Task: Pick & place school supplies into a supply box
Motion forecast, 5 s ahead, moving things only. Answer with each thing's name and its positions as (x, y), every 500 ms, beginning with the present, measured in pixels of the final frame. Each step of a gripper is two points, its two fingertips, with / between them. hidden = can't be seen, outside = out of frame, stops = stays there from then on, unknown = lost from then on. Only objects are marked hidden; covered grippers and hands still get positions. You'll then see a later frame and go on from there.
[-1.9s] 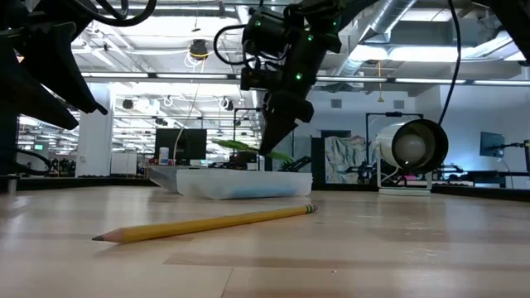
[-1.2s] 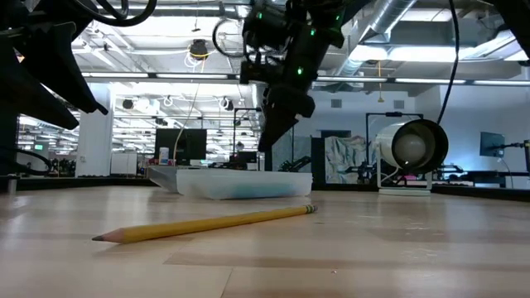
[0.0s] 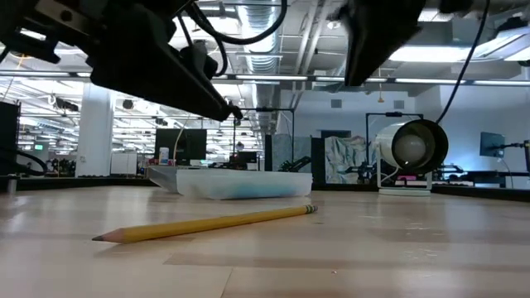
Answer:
yellow pencil: (205, 224) (205, 224) (205, 224) (205, 224) (205, 224) (205, 224) (205, 224) (220, 222) (228, 221) (233, 219) (243, 218)
robot's left gripper: (228, 116)/(214, 112) (218, 127)/(202, 125) (211, 137)/(194, 138) (207, 142)/(190, 144) (229, 132)/(221, 132) (259, 187)/(251, 184) (265, 179)/(262, 178) (272, 233)/(269, 239) (231, 258)/(222, 270) (205, 271)/(198, 276) (202, 264)/(201, 264)
robot's right gripper: (354, 89)/(350, 88) outside outside outside outside/(363, 1) outside outside outside outside stops

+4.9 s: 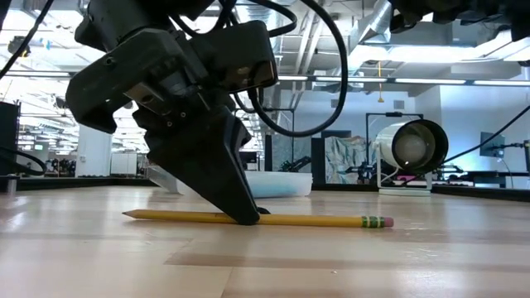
yellow pencil: (259, 219) (176, 215) (169, 215) (172, 214) (174, 209) (185, 211) stops
robot's left gripper: (205, 269)/(204, 270) (129, 247)/(122, 249) (114, 248)/(105, 250) (139, 239)/(138, 240) (154, 209)/(154, 209) (157, 205)/(157, 205) (157, 204)/(155, 206) (171, 191)/(156, 198) (190, 196)/(175, 203) (190, 223)/(175, 228) (166, 240)/(151, 242)
robot's right gripper: outside outside outside outside outside outside outside (376, 14)/(369, 18) stops

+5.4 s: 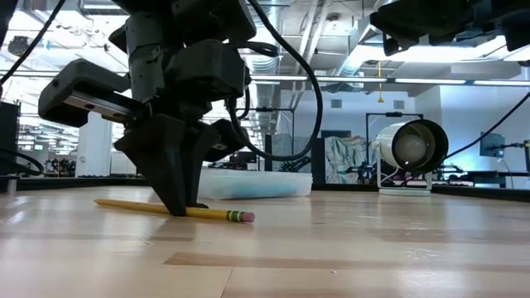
yellow pencil: (176, 210) (174, 208) (180, 180) (186, 152) (210, 145) (239, 142) hidden hidden hidden hidden hidden
robot's left gripper: (153, 242)/(149, 242) (174, 232)/(174, 232) (183, 208)/(183, 208) (198, 163)/(198, 163) (245, 121)/(245, 121) (265, 127)/(265, 127) (256, 143)/(257, 143) (255, 142)/(257, 141) (208, 137)/(208, 140) (206, 144)/(208, 147) (199, 183)/(200, 187)
robot's right gripper: (376, 14)/(369, 19) (376, 14)/(369, 19) (376, 13)/(369, 18) (376, 13)/(369, 18) (376, 13)/(369, 18) (378, 20)/(371, 25) (377, 17)/(370, 22) (375, 14)/(368, 18) (319, 25)/(315, 29) (239, 90)/(242, 93) (225, 136)/(229, 138)

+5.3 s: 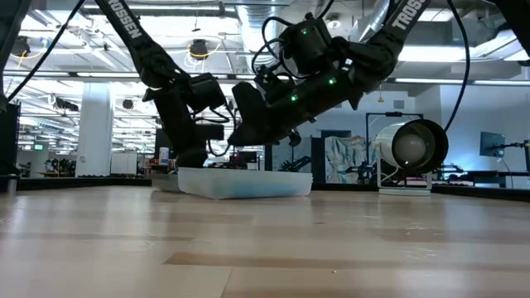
green pen: (255, 189) (259, 191) (260, 193) (248, 196) (229, 197) (229, 197) (229, 197) (229, 197) (229, 197) (234, 197) (264, 196)
translucent plastic supply box with hinged lid: (234, 183) (239, 185) (243, 187) (238, 189) (214, 190) (214, 190) (214, 190) (214, 190) (214, 190) (216, 190) (220, 189)
robot's left gripper: (198, 187)/(199, 190) (189, 197)/(190, 199) (186, 203)/(185, 204) (179, 200)/(177, 202) (182, 165)/(178, 166) (144, 144)/(135, 146) (132, 167)/(122, 170) (143, 176)/(135, 178) (134, 197)/(125, 200) (135, 197)/(127, 199) (132, 199)/(122, 200)
robot's right gripper: (228, 142)/(232, 144) (237, 152)/(241, 153) (268, 145)/(272, 144) (286, 145)/(289, 144) (290, 147)/(292, 145) (301, 146)/(301, 143) (330, 153)/(330, 150) (348, 183)/(348, 180) (344, 190)/(345, 188) (333, 211)/(333, 208) (347, 210)/(347, 206)

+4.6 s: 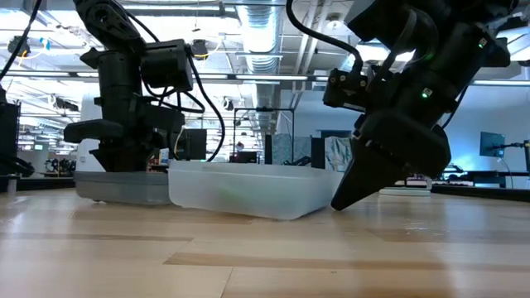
green pen: (236, 197) (271, 196) (282, 197) (285, 197) (285, 197) (283, 197) (281, 197) stops
translucent plastic supply box with hinged lid: (217, 190) (220, 189) (222, 186) (225, 179) (233, 165) (241, 156) (247, 152) (254, 148) (262, 159) (271, 174) (272, 177)
robot's left gripper: (134, 197)/(126, 199) (132, 199)/(122, 200) (135, 197)/(124, 199) (146, 168)/(135, 168) (161, 147)/(151, 147) (185, 127)/(176, 127) (200, 101)/(189, 99) (209, 88)/(197, 84) (225, 110)/(214, 109) (226, 107)/(216, 106) (240, 6)/(239, 6)
robot's right gripper: (333, 209)/(333, 206) (347, 210)/(348, 206) (348, 211)/(348, 207) (348, 211)/(349, 207) (348, 212)/(348, 207) (347, 211)/(348, 207) (343, 206)/(344, 202) (334, 201)/(336, 197) (334, 199)/(335, 195) (367, 169)/(369, 164) (369, 16)/(370, 14)

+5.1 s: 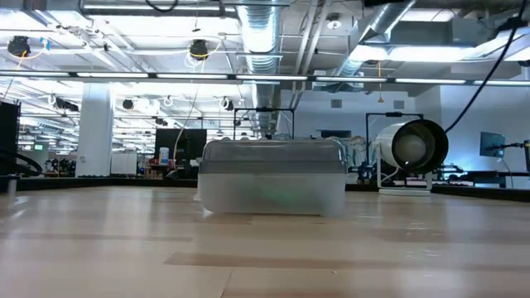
robot's left gripper: outside outside outside (177, 19)/(176, 14) (158, 44)/(158, 39) (152, 61)/(150, 55) (146, 67)/(142, 62) (140, 67)/(134, 62) stops
robot's right gripper: (363, 7)/(363, 6) outside outside (327, 17)/(325, 20) (373, 27)/(370, 30) (387, 50)/(384, 53) (389, 61)/(385, 64) (402, 36)/(398, 39) (429, 23)/(423, 26) (429, 38)/(424, 41) (423, 66)/(419, 69)

